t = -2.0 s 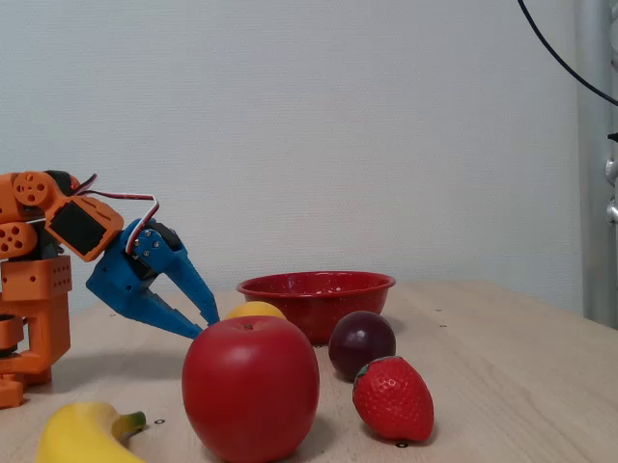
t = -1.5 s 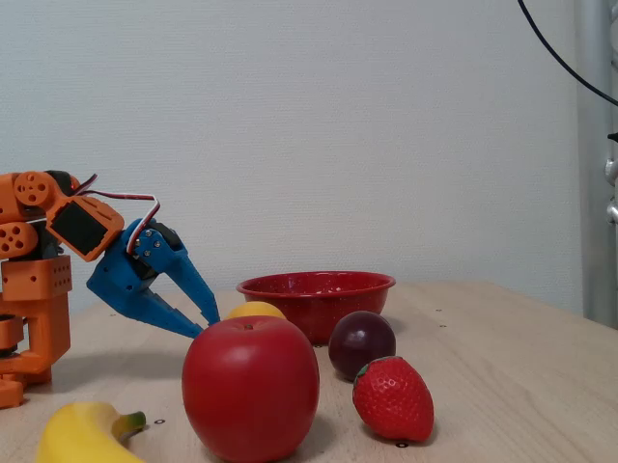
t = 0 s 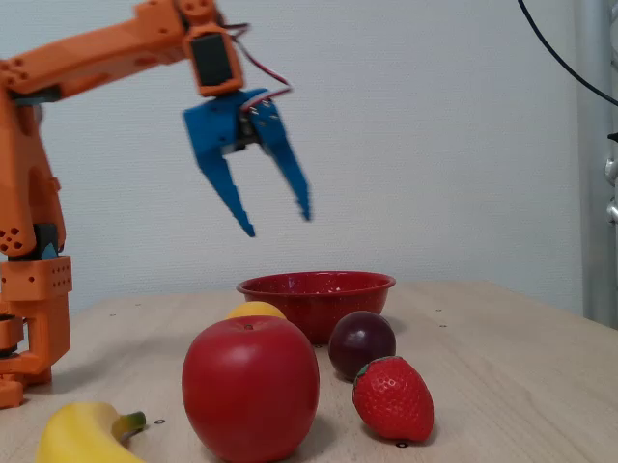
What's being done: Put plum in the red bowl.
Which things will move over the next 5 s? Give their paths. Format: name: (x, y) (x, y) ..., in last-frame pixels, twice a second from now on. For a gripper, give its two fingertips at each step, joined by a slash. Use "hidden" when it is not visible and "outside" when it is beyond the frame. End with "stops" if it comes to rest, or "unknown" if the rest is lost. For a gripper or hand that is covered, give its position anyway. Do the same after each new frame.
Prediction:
blue gripper: (253, 235)/(308, 220) (291, 299)/(397, 269) (318, 332)/(419, 305) (315, 347)/(419, 324) (318, 358)/(423, 336) (321, 368)/(428, 347) (323, 374)/(426, 356) (325, 377)/(421, 362) (326, 380)/(415, 367) (325, 377)/(410, 366) (323, 370)/(401, 362)

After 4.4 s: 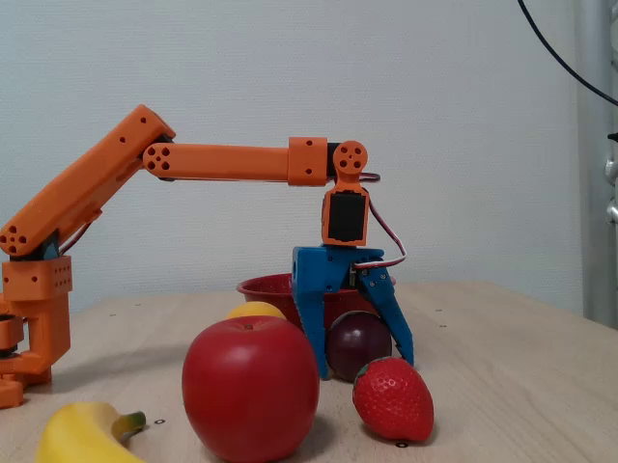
dark purple plum: (358, 346) (362, 344) (347, 346) (317, 225) (297, 175) (294, 239) (316, 304) (338, 307) stops
blue gripper: (324, 378)/(411, 367) (326, 370)/(405, 362) (308, 367)/(387, 362) (295, 255)/(354, 226) (285, 209)/(328, 169) (279, 261)/(317, 230) (277, 299)/(332, 277) (275, 260)/(313, 242) (267, 214)/(274, 207) (255, 251)/(261, 242) (243, 287)/(248, 277)

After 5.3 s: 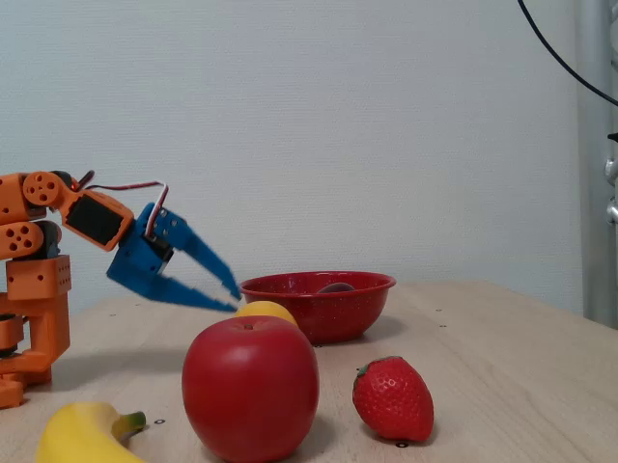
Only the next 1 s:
blue gripper: (236, 310)/(240, 298) (210, 330)/(221, 320) (210, 330)/(221, 320)

